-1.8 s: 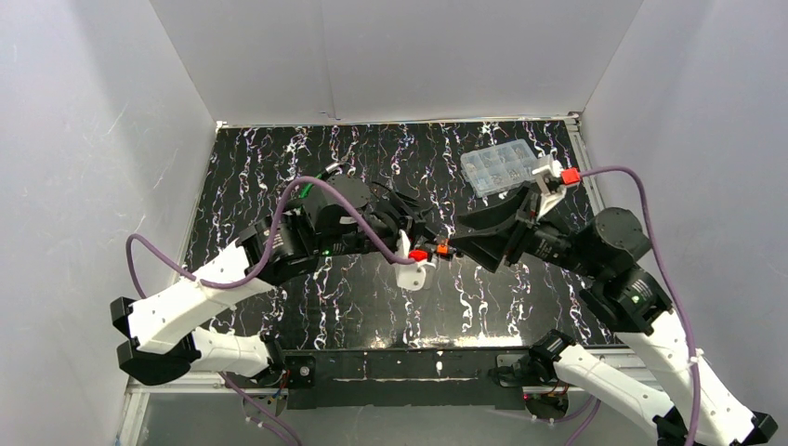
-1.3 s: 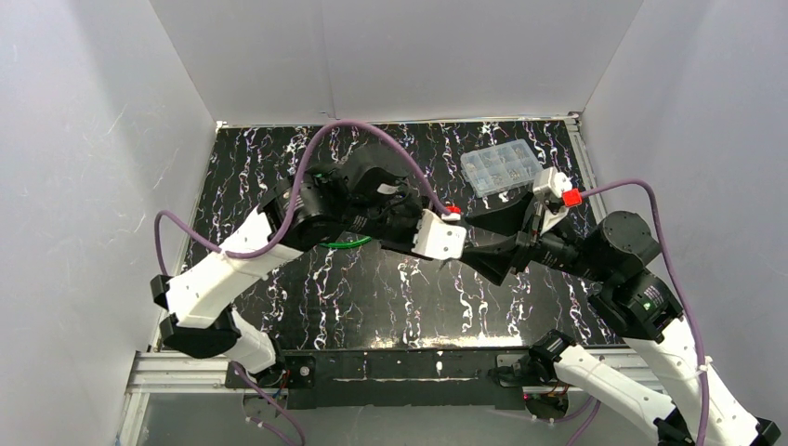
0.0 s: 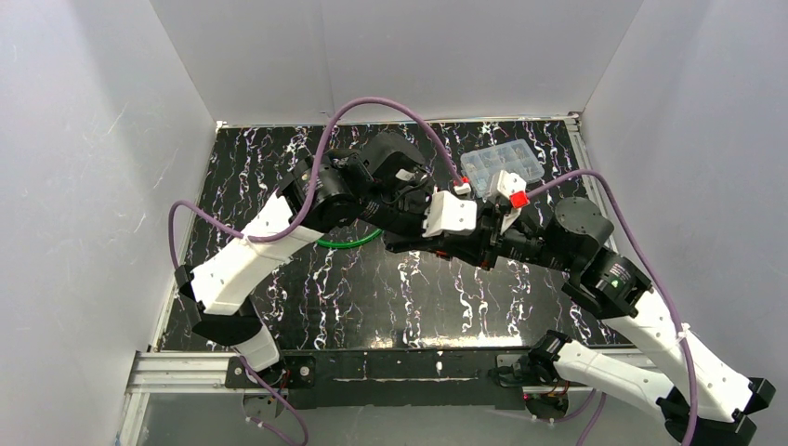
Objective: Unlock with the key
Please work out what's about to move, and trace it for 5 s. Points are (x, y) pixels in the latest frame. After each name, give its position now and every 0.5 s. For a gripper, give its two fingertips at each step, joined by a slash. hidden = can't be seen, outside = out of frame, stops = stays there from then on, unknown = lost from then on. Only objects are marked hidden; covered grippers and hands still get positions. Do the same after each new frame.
black cable padlock: hidden hidden (401, 254) (384, 254) (382, 249) (390, 239) (394, 236) (390, 239) stops
robot's left gripper: (431, 233)/(430, 249) (430, 210)/(425, 262) (388, 189)/(387, 252) (373, 211)/(377, 253) (384, 220)/(387, 252) (399, 235)/(399, 240) (402, 231)/(402, 233) (386, 224)/(386, 226) (381, 188)/(384, 197) (389, 143)/(414, 195) (332, 83)/(378, 121)
robot's right gripper: (434, 237)/(435, 235) (445, 244)/(447, 238) (421, 260)/(421, 254) (414, 255)/(413, 250) (408, 249)/(408, 244) (411, 241)/(411, 235) (418, 240)/(418, 234) (427, 249)/(427, 243) (427, 242)/(427, 236) (414, 241)/(415, 236) (418, 242)/(420, 238)

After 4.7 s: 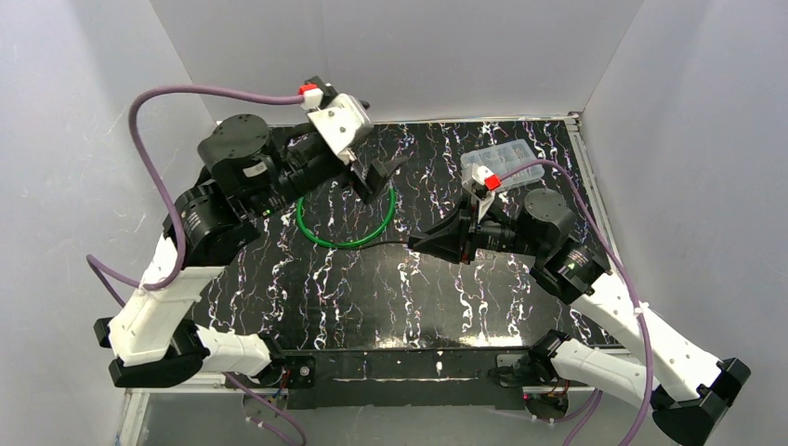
black cable padlock: (383, 244) (387, 240) (396, 214) (389, 217) (382, 239) stops
robot's left gripper: (369, 105)/(406, 155) (311, 86)/(355, 112) (284, 160)/(320, 174) (289, 172)/(324, 186) (291, 178)/(325, 192) (292, 183)/(326, 197) (290, 182)/(325, 195) (282, 207)/(317, 217) (286, 223)/(318, 229) (273, 228)/(305, 229) (270, 221)/(303, 221)
robot's right gripper: (414, 242)/(416, 238) (423, 241)/(425, 237) (417, 217)/(421, 215) (408, 224)/(411, 224) (400, 252)/(403, 252) (391, 265)/(410, 263) (436, 185)/(461, 184) (536, 206)/(566, 218) (535, 216)/(566, 226) (534, 209)/(564, 219) (530, 214)/(560, 221)

